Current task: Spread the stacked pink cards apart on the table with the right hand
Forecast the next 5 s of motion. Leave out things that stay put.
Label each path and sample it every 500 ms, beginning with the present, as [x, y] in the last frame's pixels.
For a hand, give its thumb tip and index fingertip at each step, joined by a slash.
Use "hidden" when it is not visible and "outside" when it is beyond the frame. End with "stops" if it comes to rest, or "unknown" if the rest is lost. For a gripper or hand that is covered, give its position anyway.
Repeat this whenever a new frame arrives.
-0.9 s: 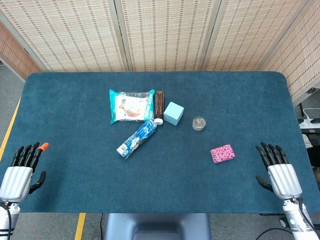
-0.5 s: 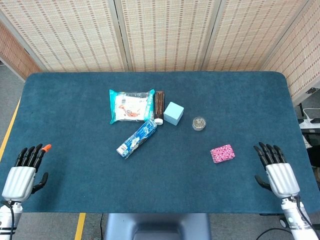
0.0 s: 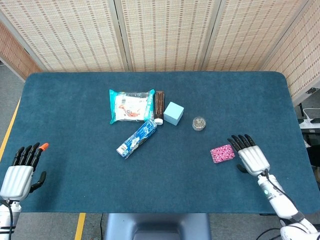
pink patterned cards: [222, 154] [222, 154] [222, 154] [222, 154] [222, 154] [215, 154] [193, 164] [188, 166] stops
left robot hand: [45, 172]/[47, 144] [44, 172]/[47, 144] [43, 172]/[46, 144] [43, 172]/[46, 144] [43, 172]/[46, 144] [42, 172]/[46, 144] [40, 171]/[42, 143] [38, 171]/[40, 143] [40, 172]/[43, 144] [42, 172]/[46, 144] [42, 173]/[46, 145]
right robot hand: [238, 166]/[229, 139] [228, 163]/[219, 142] [225, 162]/[219, 143] [223, 161]/[218, 143] [223, 161]/[218, 143] [217, 162]/[210, 144] [195, 170]/[186, 156] [193, 169]/[181, 153] [216, 162]/[204, 139] [226, 161]/[215, 140] [225, 161]/[217, 143]

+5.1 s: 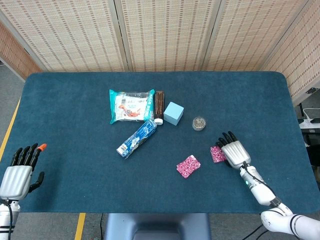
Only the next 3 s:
pink patterned cards: [222, 154] [222, 154] [222, 155] [221, 155] [216, 159] [213, 174] [213, 181]
right robot hand: [225, 161]/[217, 143] [223, 162]/[215, 144] [222, 162]/[215, 145] [221, 162]/[214, 145] [217, 166]/[210, 149] [216, 181]/[206, 166] [219, 187]/[205, 167]

